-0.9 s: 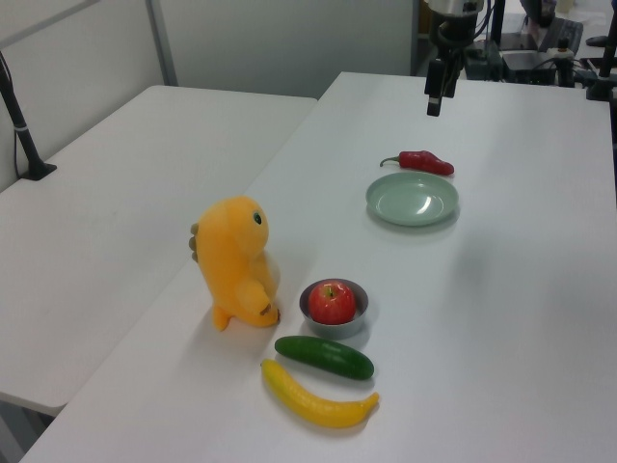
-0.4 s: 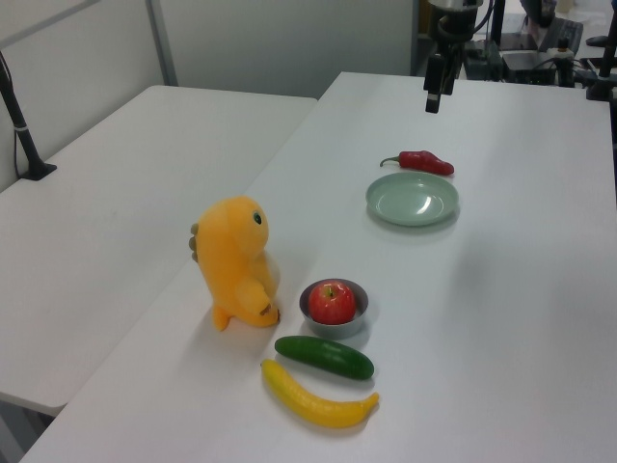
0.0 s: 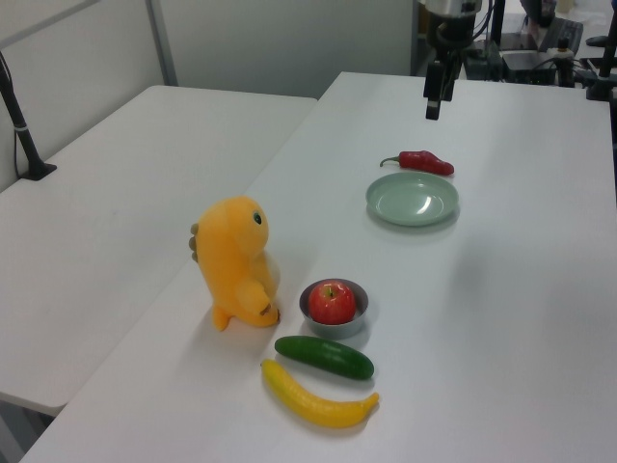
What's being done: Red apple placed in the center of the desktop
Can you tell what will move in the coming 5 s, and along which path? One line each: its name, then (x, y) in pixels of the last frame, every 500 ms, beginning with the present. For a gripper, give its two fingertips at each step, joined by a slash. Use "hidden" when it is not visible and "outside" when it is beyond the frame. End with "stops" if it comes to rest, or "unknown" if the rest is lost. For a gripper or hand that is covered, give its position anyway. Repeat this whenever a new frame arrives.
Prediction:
red apple: (332, 304) (332, 304) (332, 304) (332, 304) (332, 304) (332, 304) (331, 304) (326, 302) (329, 262) (356, 230) (388, 232)
gripper: (445, 101)/(432, 118) (423, 137)/(415, 157) (405, 191)/(405, 216) (362, 232)/(361, 259) (336, 248)/(336, 279) (333, 264)/(335, 296) (325, 285)/(328, 314) (322, 284)/(323, 309) (319, 246)/(320, 271) (351, 212)/(350, 235) (386, 210)/(385, 233)

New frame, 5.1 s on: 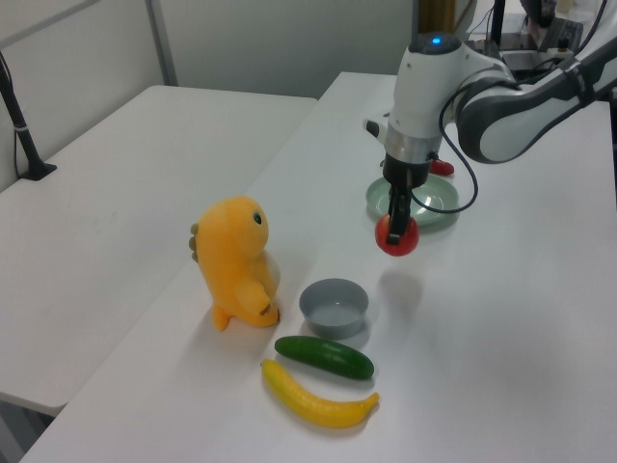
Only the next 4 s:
red apple: (396, 234) (407, 233) (412, 236) stops
gripper: (392, 217)/(392, 240) (403, 218)/(402, 241) (408, 210)/(406, 239) (415, 205)/(412, 235) (428, 155)/(421, 181) (449, 95)/(431, 112) (464, 76)/(449, 93) (463, 76)/(450, 94) (457, 86)/(448, 105)

